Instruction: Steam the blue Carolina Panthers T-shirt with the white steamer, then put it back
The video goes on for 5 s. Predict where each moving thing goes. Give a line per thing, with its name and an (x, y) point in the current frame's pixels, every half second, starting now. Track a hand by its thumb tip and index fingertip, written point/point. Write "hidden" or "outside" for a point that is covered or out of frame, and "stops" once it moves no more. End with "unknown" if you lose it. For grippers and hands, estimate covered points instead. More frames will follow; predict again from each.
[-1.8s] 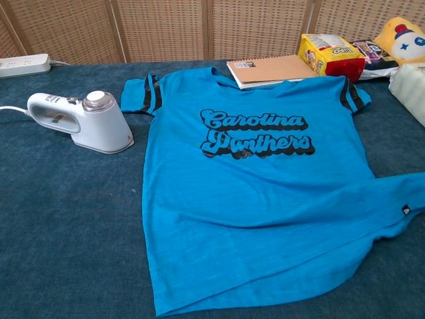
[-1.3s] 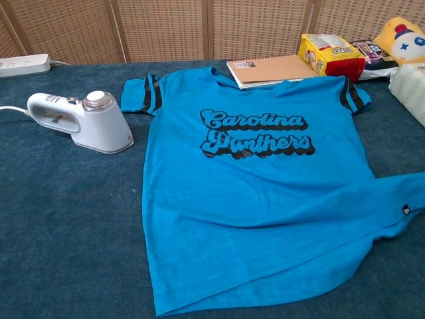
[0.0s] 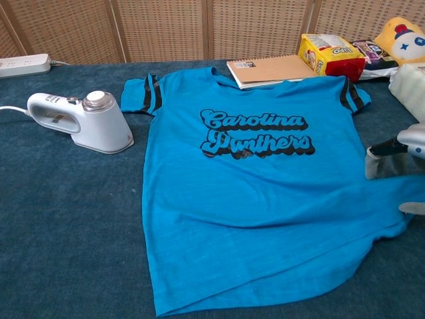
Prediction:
blue Carolina Panthers T-shirt: (259, 186) (259, 186) (259, 186) (259, 186) (259, 186) (259, 186) (259, 186) (260, 186) (261, 186) (264, 185) (269, 185)
left robot hand: outside outside outside outside outside outside outside outside outside (15, 114)/(34, 67) (50, 116)/(73, 72)
right robot hand: (399, 207)/(370, 178) (404, 216)/(389, 193) (405, 212)/(402, 193) (415, 212)/(380, 175) (402, 213)/(368, 182) (394, 191)/(382, 188) (397, 185)/(388, 185) (401, 185)/(392, 186) (404, 183)/(396, 185) (410, 180)/(402, 182) (419, 177)/(411, 179)

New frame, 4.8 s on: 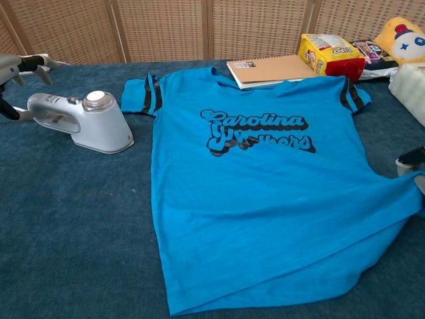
blue Carolina Panthers T-shirt: (267, 185) (272, 185) (274, 185) (276, 185) (277, 185) (278, 185) (279, 185) stops
white handheld steamer: (86, 122) (86, 122) (86, 122) (82, 120) (77, 118) (94, 107) (143, 116) (197, 138) (235, 156) (207, 147) (188, 136)
left robot hand: (37, 114)/(58, 68) (68, 120)/(95, 78) (73, 120)/(92, 92) (68, 118)/(82, 100) (65, 113)/(78, 95) (79, 102)/(91, 82) (128, 110)/(139, 90) (181, 130)/(193, 112) (218, 148)/(232, 129) (191, 137)/(204, 120) (173, 126)/(185, 109)
right robot hand: (415, 178)/(407, 180) (424, 175)/(416, 176) (424, 173)/(421, 173) (424, 170)/(424, 169) (424, 168)/(424, 167) (424, 168)/(424, 166) outside outside outside (424, 191)/(421, 189) (416, 202)/(406, 202)

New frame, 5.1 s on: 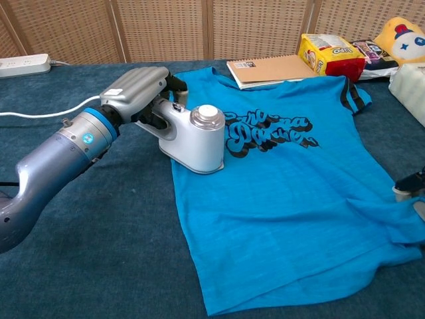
white handheld steamer: (184, 134) (226, 154) (232, 162) (217, 158) (227, 172) (234, 184) (207, 155) (203, 144) (232, 162) (212, 153) (164, 125)
left robot hand: (169, 124)/(181, 106) (208, 145)/(222, 127) (213, 153)/(229, 135) (195, 147)/(209, 129) (206, 161)/(224, 142) (212, 171)/(231, 153) (189, 143)/(205, 126) (188, 134)/(202, 118) (215, 151)/(233, 134) (196, 141)/(212, 123) (150, 115)/(161, 96)
right robot hand: (414, 204)/(403, 205) (424, 199)/(414, 199) (424, 197)/(415, 197) (423, 197)/(412, 197) (424, 196)/(415, 196) (424, 195)/(416, 194) (423, 195)/(412, 195) (424, 195)/(415, 195) (424, 196)/(419, 194) (423, 194)/(415, 194) (420, 193)/(410, 193)

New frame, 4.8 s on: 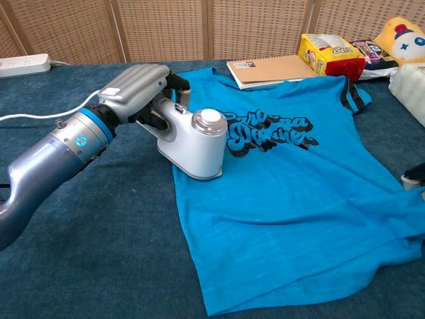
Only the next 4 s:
white handheld steamer: (184, 137) (134, 108) (90, 105) (111, 115) (118, 121) stops
left robot hand: (170, 125)/(183, 108) (119, 100)/(128, 80) (76, 99)/(84, 78) (98, 109)/(106, 90) (102, 122)/(120, 81) (92, 112)/(101, 52) (81, 107)/(89, 42) (68, 98)/(74, 22) outside
right robot hand: (422, 193)/(411, 193) (418, 193)/(408, 193) (404, 196)/(395, 197) (410, 194)/(400, 195) (409, 194)/(399, 195) (408, 194)/(398, 195) (415, 193)/(387, 186) (424, 183)/(383, 150) outside

